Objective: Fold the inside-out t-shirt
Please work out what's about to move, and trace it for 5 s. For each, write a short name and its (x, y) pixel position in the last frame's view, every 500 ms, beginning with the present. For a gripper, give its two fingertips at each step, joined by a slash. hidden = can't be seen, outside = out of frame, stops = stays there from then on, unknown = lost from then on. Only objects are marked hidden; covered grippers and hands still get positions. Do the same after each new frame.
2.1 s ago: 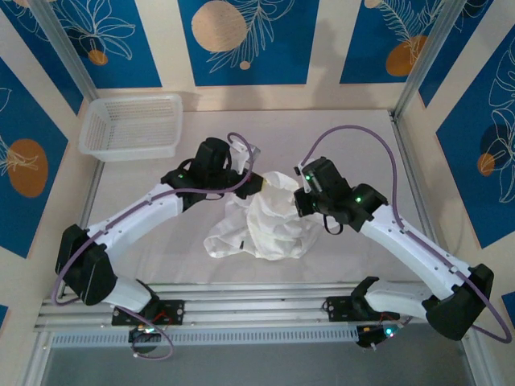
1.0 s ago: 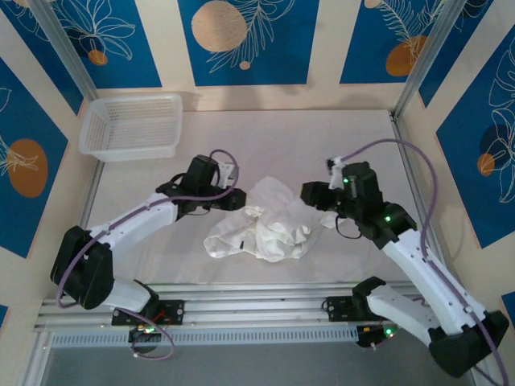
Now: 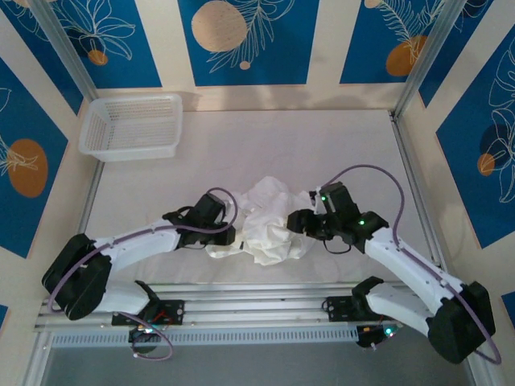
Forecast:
white t-shirt: (266, 224) (266, 224) (266, 224) (267, 223) (270, 222) (273, 202) (281, 182) (293, 223) (287, 245) (279, 234) (270, 230)
robot's left gripper: (225, 234)/(232, 234) (221, 209)/(233, 211) (222, 211)/(234, 213) (210, 209)/(232, 210) (216, 219)/(233, 219) (220, 234)/(221, 234) (150, 135)/(150, 135) (171, 208)/(181, 205) (219, 204)/(232, 205) (239, 207)/(256, 209) (197, 190)/(197, 190)
robot's right gripper: (289, 223)/(301, 226) (297, 193)/(308, 200) (280, 192)/(291, 198) (292, 189)/(292, 189) (311, 188)/(311, 188) (312, 189)/(312, 189) (407, 152)/(407, 152) (368, 182)/(368, 182) (320, 208)/(320, 208) (304, 174)/(304, 174) (318, 177)/(318, 177)

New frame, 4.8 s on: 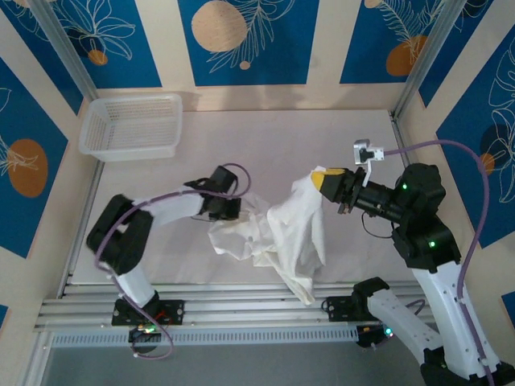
white t-shirt: (278, 231) (260, 229) (241, 227) (227, 225) (222, 225) stops
robot's left gripper: (235, 214)/(235, 214) (174, 197)/(176, 196) (204, 199)/(218, 199) (202, 198)/(217, 198) (199, 197)/(215, 197) (198, 197)/(213, 197) (200, 200)/(215, 199) (200, 200)/(215, 199) (200, 200)/(215, 200) (200, 200)/(215, 200) (218, 206)/(232, 209)
robot's right gripper: (313, 173)/(314, 173) (318, 221)/(325, 226) (290, 212)/(303, 216) (271, 214)/(275, 214) (278, 185)/(278, 185) (298, 247)/(305, 248) (285, 233)/(296, 237) (281, 233)/(290, 235) (267, 227)/(268, 227) (262, 246)/(266, 244) (258, 254)/(267, 250)

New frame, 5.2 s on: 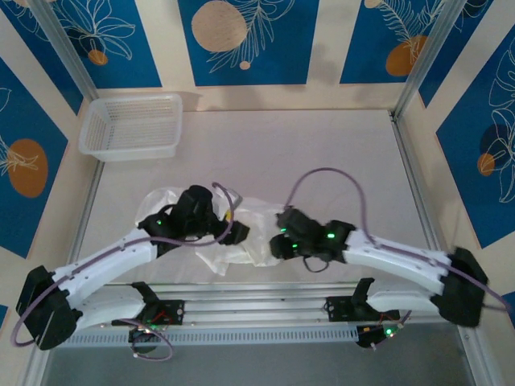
robot's left gripper: (234, 216)/(249, 228) (247, 235)/(243, 262) (256, 249)/(251, 262) (258, 246)/(254, 260) (257, 254)/(257, 254) (256, 240)/(256, 240) (242, 224)/(244, 227) (217, 193)/(232, 206) (191, 190)/(211, 200) (189, 190)/(210, 201) (166, 198)/(190, 193)
robot's right gripper: (274, 247)/(283, 244) (284, 243)/(293, 243) (283, 243)/(292, 243) (285, 243)/(294, 243) (284, 243)/(293, 243) (273, 248)/(275, 248) (281, 236)/(290, 237) (251, 244)/(259, 240) (246, 261)/(258, 244) (258, 243)/(260, 241) (276, 217)/(277, 216)

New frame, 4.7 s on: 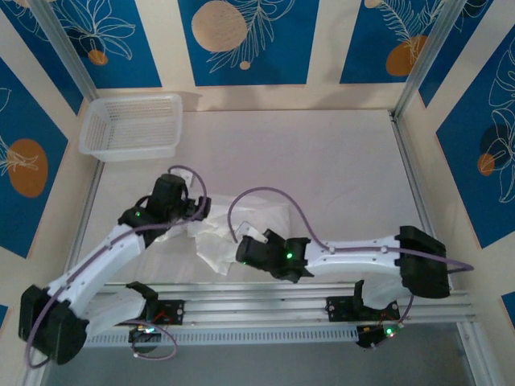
white t-shirt: (220, 227) (219, 227) (219, 227) (219, 227) (241, 213) (263, 199) (271, 206) (269, 224) (270, 226) (270, 226) (272, 221)
robot's left gripper: (175, 195)/(204, 200) (179, 200)/(195, 197) (184, 194)/(186, 193) (187, 196)/(193, 195) (174, 172)/(174, 172) (157, 136)/(157, 136) (146, 138)/(146, 138) (189, 190)/(189, 190) (186, 189)/(191, 186) (183, 196)/(192, 191) (190, 202)/(195, 199)
robot's right gripper: (260, 240)/(261, 239) (279, 218)/(280, 217) (277, 223)/(277, 222) (276, 223)/(277, 223) (301, 187)/(302, 187) (361, 141)/(362, 141) (401, 137)/(402, 137) (344, 187)/(345, 187) stops

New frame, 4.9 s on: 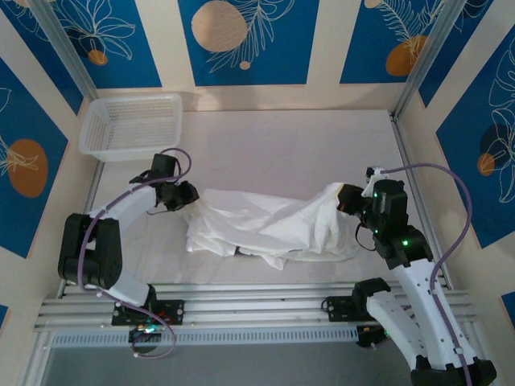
white t-shirt: (270, 226) (279, 201) (287, 176) (292, 147) (281, 104) (270, 60) (272, 155) (270, 162) (270, 171) stops
robot's left gripper: (191, 201)/(196, 198) (191, 197)/(191, 197) (108, 77)/(108, 77) (85, 74)/(86, 74) (158, 47)/(158, 47) (134, 24)/(135, 24) (203, 180)/(203, 180) (173, 186)/(175, 185) (193, 177)/(208, 178) (303, 216)/(315, 232) (289, 218)/(291, 220)
robot's right gripper: (344, 187)/(344, 187) (344, 184)/(344, 185) (407, 89)/(408, 89) (451, 91)/(452, 90) (373, 14)/(374, 14) outside (323, 182)/(323, 182) (318, 195)/(325, 192) (329, 175)/(339, 181) (339, 176)/(350, 186) (344, 177)/(345, 178)

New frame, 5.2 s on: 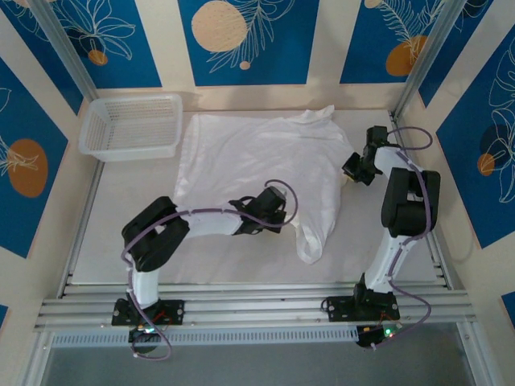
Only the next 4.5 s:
robot's left gripper: (278, 218)/(278, 218) (290, 217)/(303, 219) (301, 216)/(301, 216) (278, 211)/(278, 211) (258, 205)/(258, 205) (261, 212)/(274, 210) (216, 180)/(231, 179) (187, 201)/(201, 196) (179, 208)/(191, 201) (177, 205)/(190, 199)
robot's right gripper: (349, 175)/(349, 175) (346, 170)/(354, 176) (342, 170)/(352, 177) (340, 177)/(347, 181) (358, 168)/(358, 168) (357, 165)/(368, 171) (273, 216)/(283, 217) (299, 253)/(305, 255) (318, 254)/(324, 259) (322, 248)/(338, 260)

